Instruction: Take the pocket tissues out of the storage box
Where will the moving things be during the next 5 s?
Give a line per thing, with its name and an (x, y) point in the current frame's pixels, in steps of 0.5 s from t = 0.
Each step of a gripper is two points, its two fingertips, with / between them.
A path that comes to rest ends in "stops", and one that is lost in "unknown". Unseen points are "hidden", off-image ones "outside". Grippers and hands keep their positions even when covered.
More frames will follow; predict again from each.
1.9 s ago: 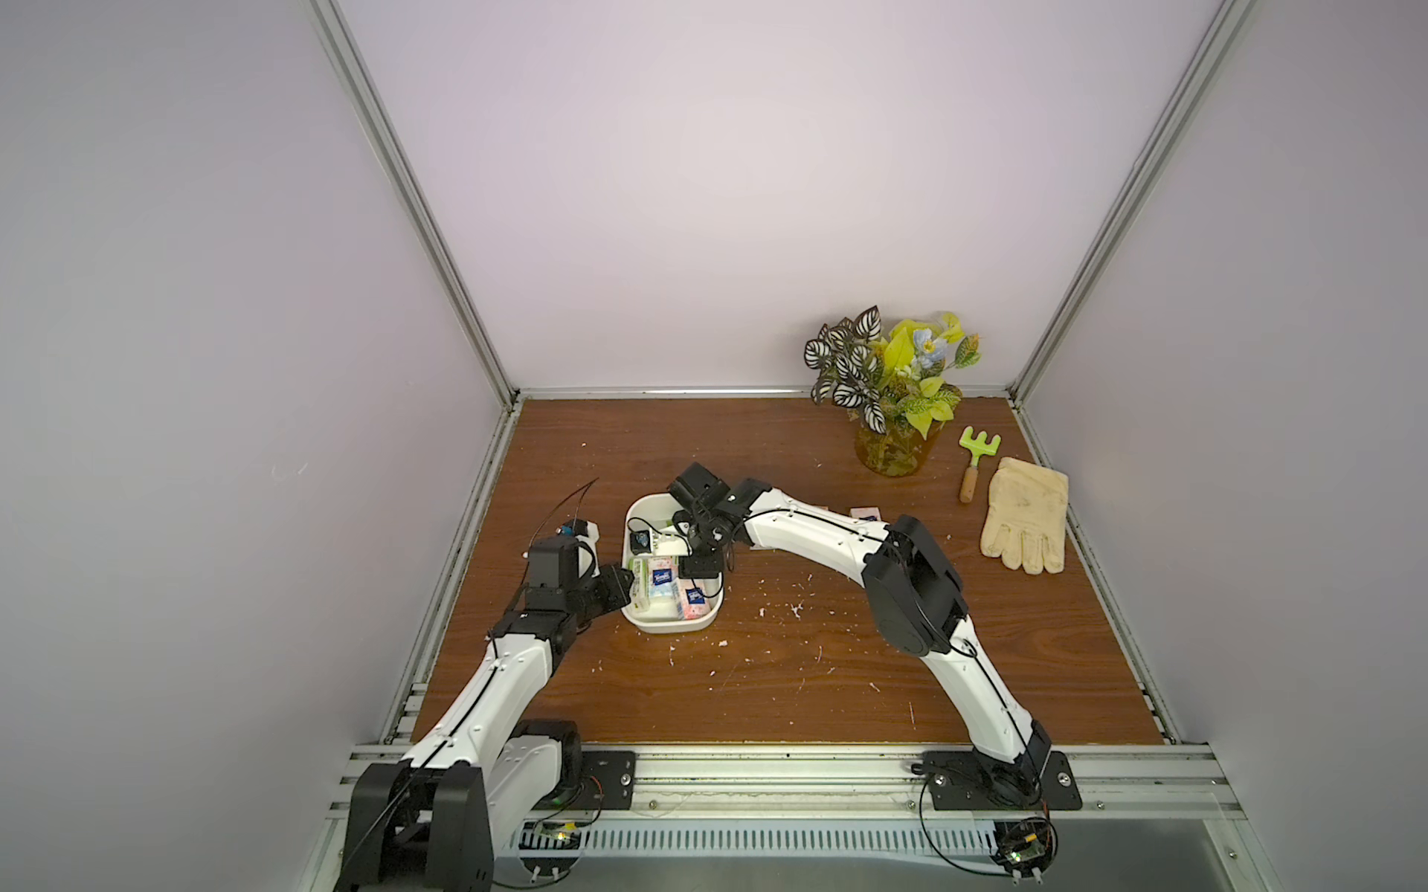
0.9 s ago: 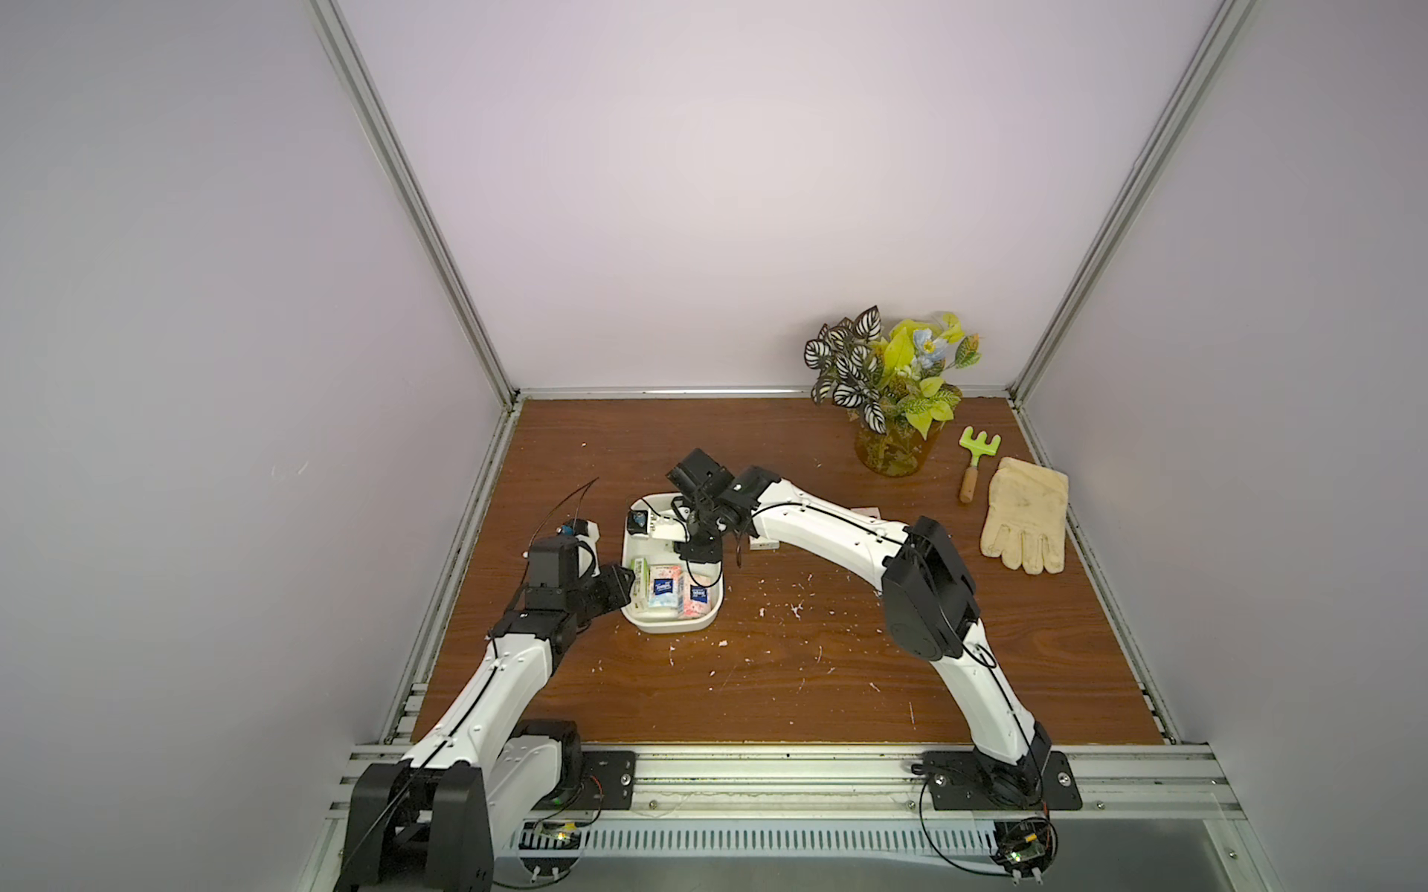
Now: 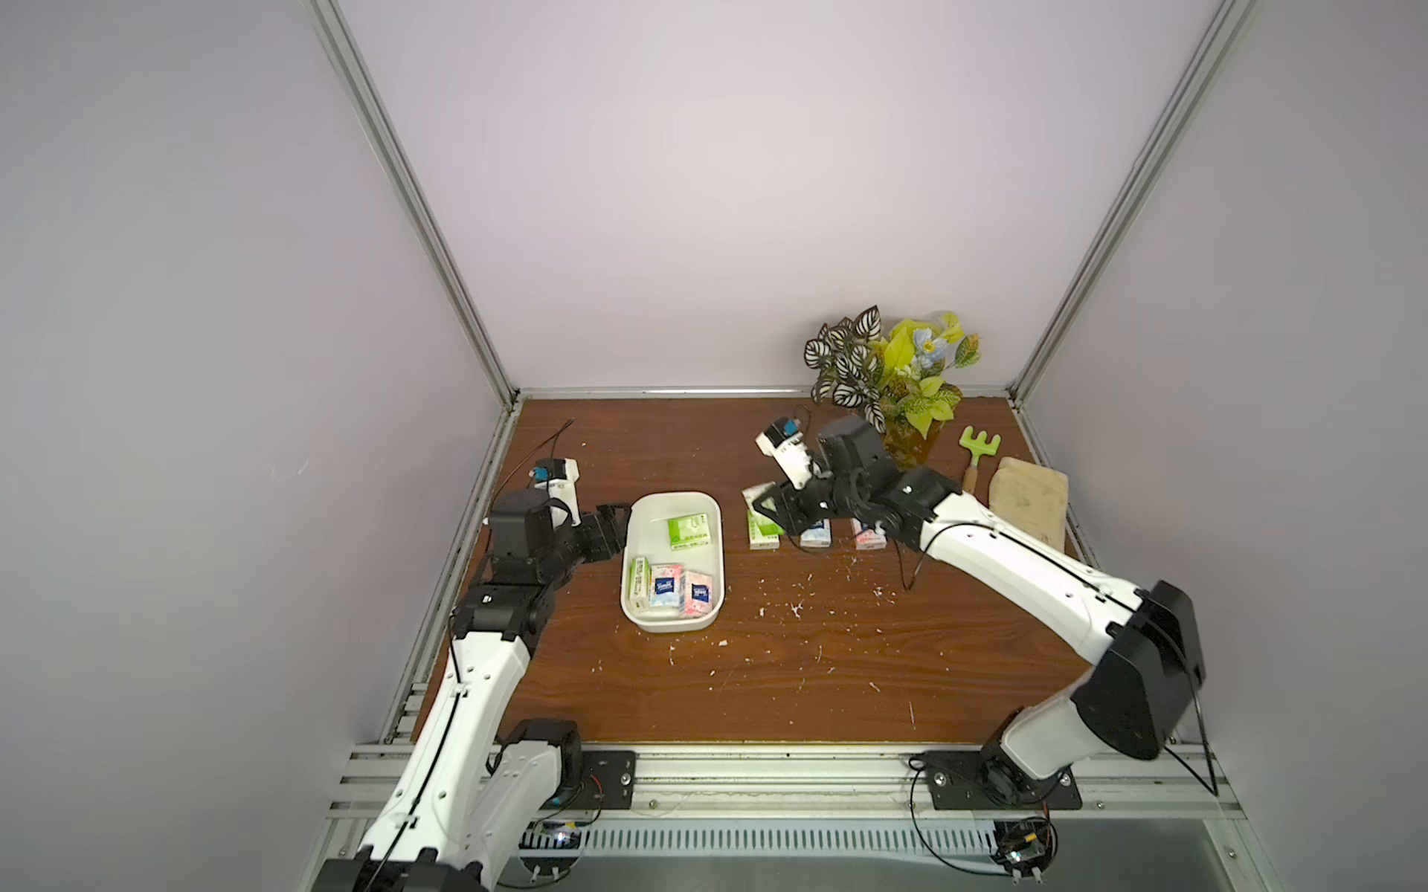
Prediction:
green tissue pack: (763, 508) (770, 550) (774, 587) stops
robot's left gripper: (599, 512)/(630, 505) (591, 503)/(638, 495) (632, 522)/(668, 518) (648, 543)/(679, 541) (648, 543)/(679, 542) (648, 546)/(679, 544) (636, 533)/(673, 530) (615, 540)/(654, 531) (613, 555)/(644, 544) (622, 565)/(639, 558) (626, 566)/(632, 564)
robot's right gripper: (754, 504)/(762, 499) (779, 561)/(786, 561) (762, 579)/(769, 581) (755, 581)/(762, 583) (754, 581)/(766, 586) (761, 576)/(782, 581) (767, 534)/(793, 532) (711, 488)/(738, 470) (666, 506)/(683, 475) (670, 541)/(677, 507) (676, 548)/(677, 512)

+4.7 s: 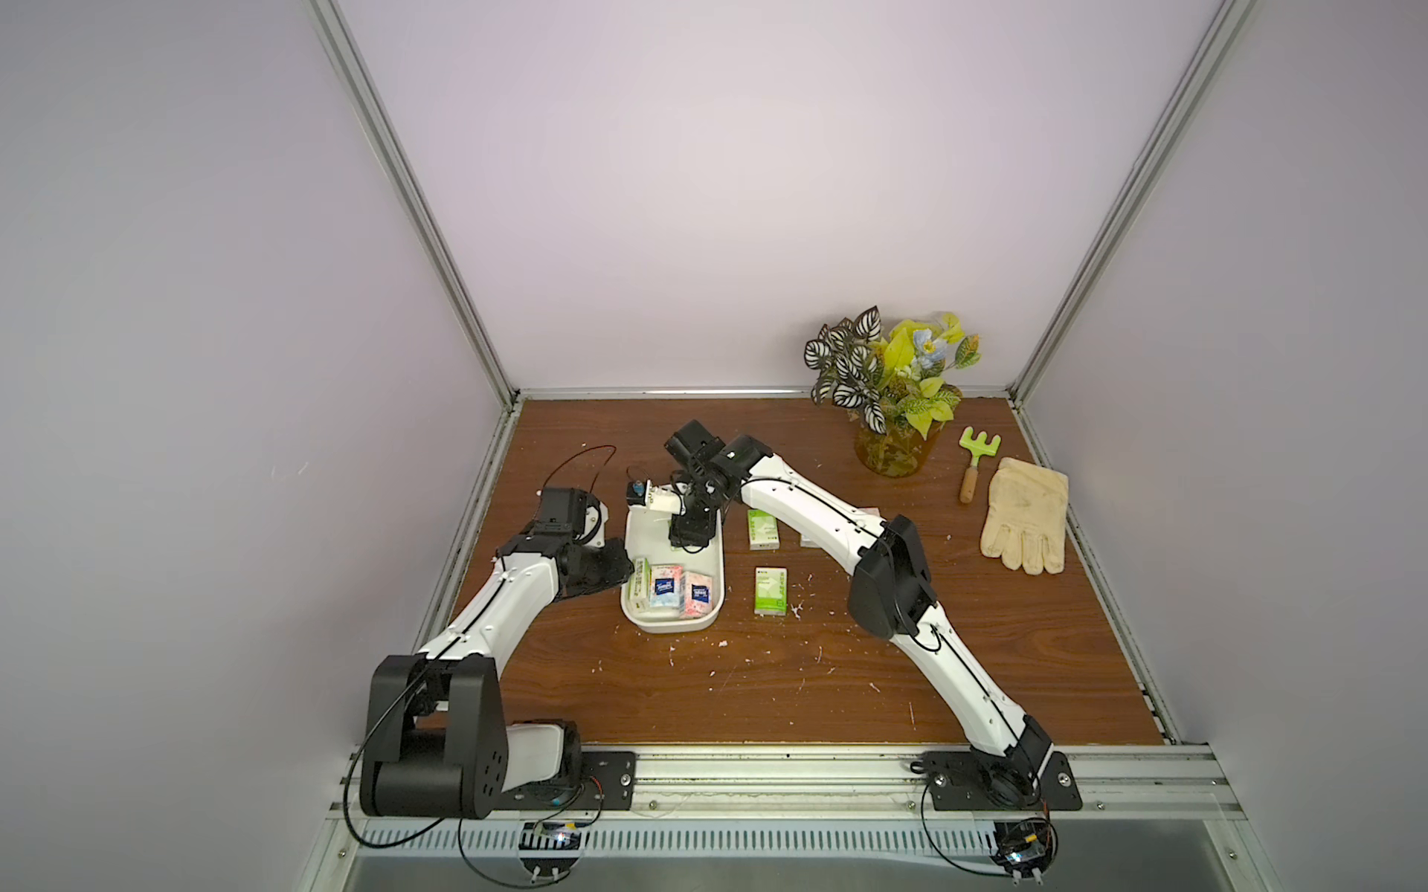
green tissue pack: hidden hidden hidden (676, 524) (676, 524) (676, 524) (675, 523) (671, 508) (685, 473) (747, 505) hidden
robot's left gripper: (623, 569)/(635, 564) (627, 565)/(631, 563) (630, 563)/(630, 563) (632, 562)/(632, 562) (633, 561)/(633, 561) (635, 561)/(635, 561) (637, 561)/(637, 561) (633, 565)/(640, 562) (612, 550)/(645, 541) (618, 515)/(657, 529) (637, 526)/(670, 551)
robot's right gripper: (673, 542)/(676, 509) (681, 557)/(681, 519) (683, 549)/(684, 508) (676, 546)/(679, 499) (676, 545)/(684, 500) (677, 548)/(688, 512) (675, 547)/(683, 526) (668, 527)/(679, 507) (677, 476)/(694, 457) (739, 511)/(761, 497) (801, 590)/(826, 583)

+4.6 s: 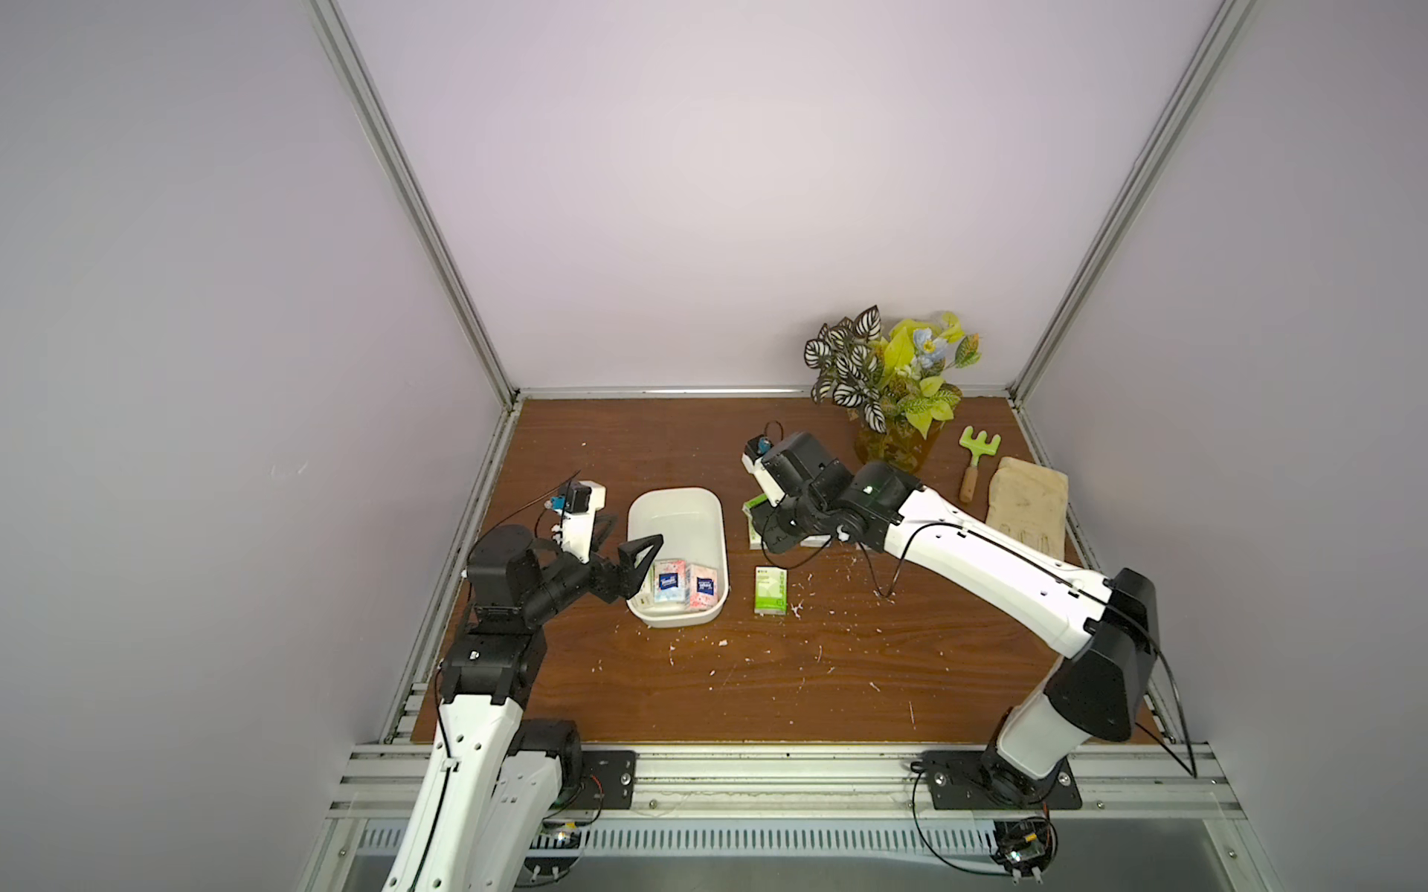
green tissue pack: (761, 515) hidden hidden hidden (815, 588) stops
robot's left gripper: (625, 519)/(661, 537) (638, 527)/(670, 552) (639, 528)/(671, 552) (641, 529)/(672, 552) (642, 529)/(672, 553) (641, 529)/(672, 550) (625, 531)/(657, 533) (608, 550)/(640, 540) (621, 567)/(643, 558) stops
robot's right gripper: (754, 525)/(777, 512) (807, 599)/(832, 592) (814, 600)/(840, 598) (808, 598)/(835, 598) (799, 587)/(831, 586) (800, 580)/(842, 577) (778, 506)/(824, 496) (712, 490)/(748, 482) (669, 555)/(703, 545) (663, 581)/(697, 568) (677, 594)/(709, 581)

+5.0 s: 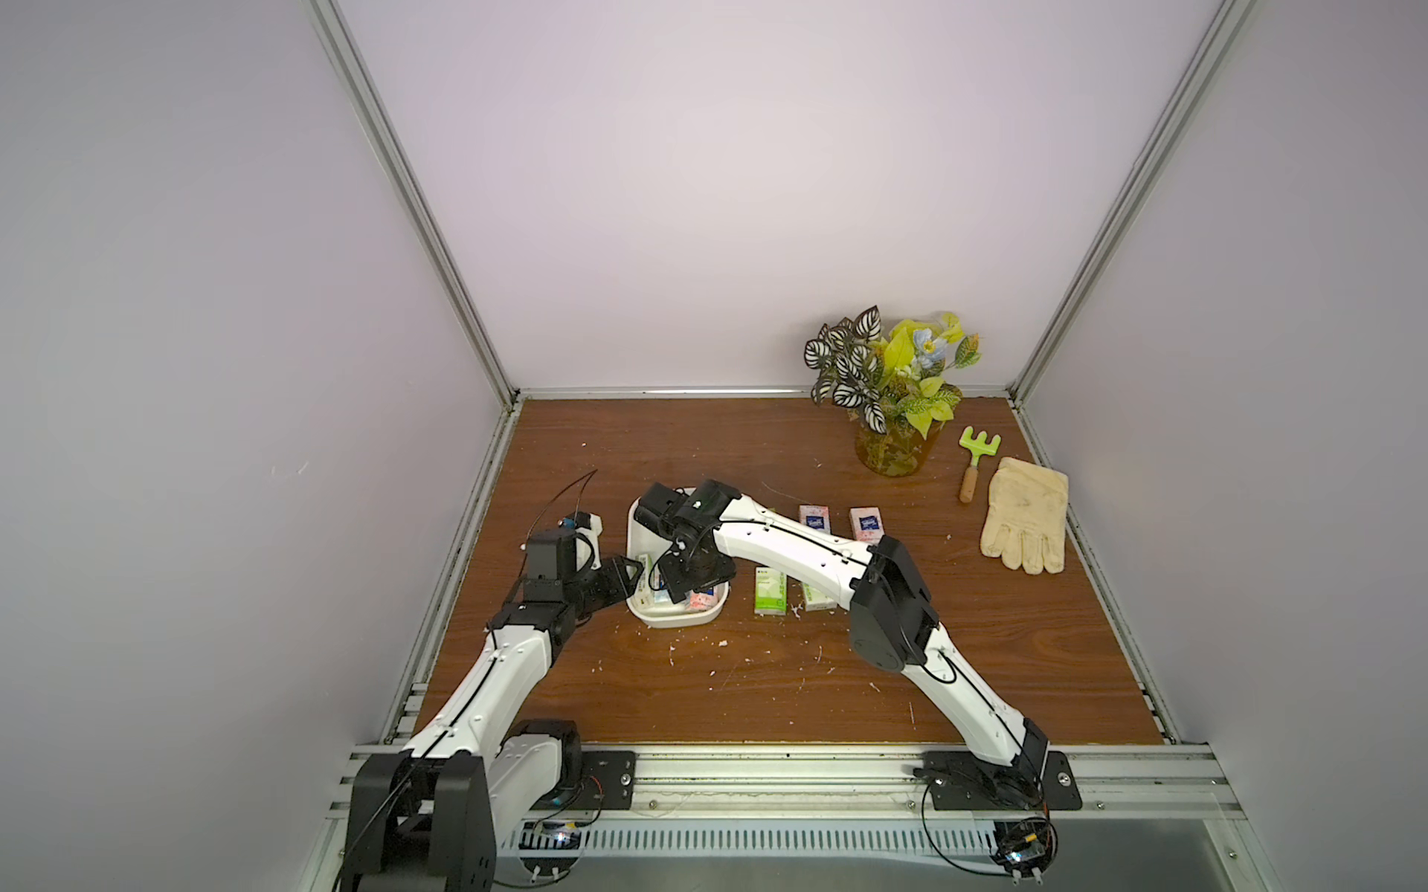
robot's right gripper: (677, 594)/(709, 581) (680, 600)/(708, 587) (688, 593)/(711, 582) (692, 586)/(710, 577) (675, 545)/(695, 537) (691, 569)/(716, 558) stops

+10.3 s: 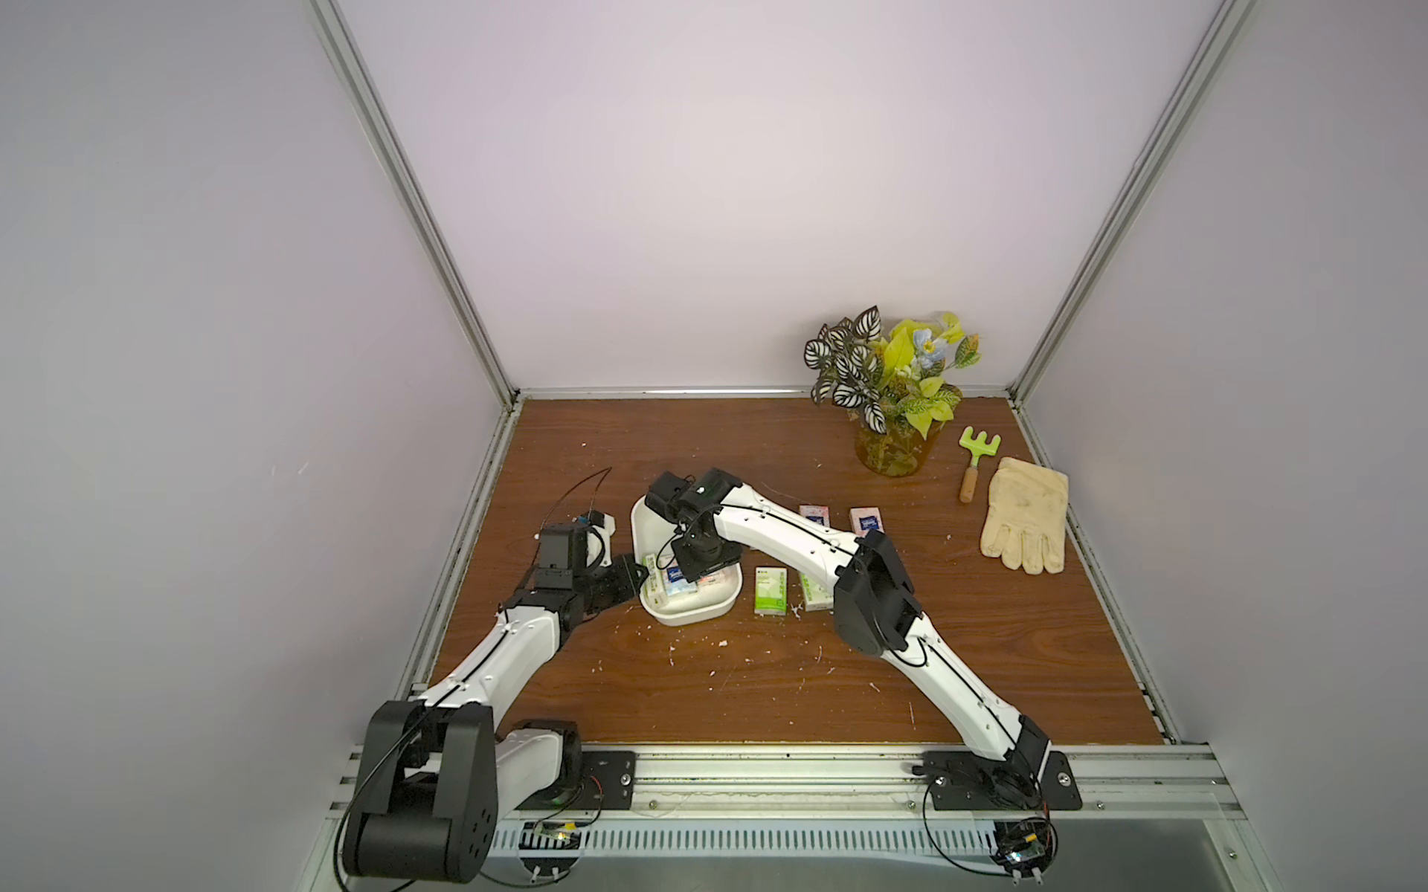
pink tissue pack: (712, 564) (714, 557) (747, 539) (779, 521) (848, 540) (879, 572) (882, 585) (881, 588) (881, 589) (881, 589) hidden
robot's left gripper: (647, 571)/(647, 570) (644, 572)/(649, 570) (633, 567)/(653, 558) (613, 516)/(650, 508) (614, 520)/(657, 516) (615, 521)/(657, 516) (614, 522)/(656, 516) (615, 524)/(657, 517) (614, 522)/(657, 514) (620, 547)/(645, 539) (632, 577)/(645, 571)
robot's right gripper: (699, 573)/(722, 563) (703, 566)/(723, 556) (694, 542)/(716, 534) (728, 506)/(752, 499) (838, 544)/(863, 538) (878, 586)/(902, 581) (868, 591)/(891, 585) (868, 599)/(897, 592) (851, 547)/(890, 540) (749, 544)/(785, 531) (660, 577)/(697, 557)

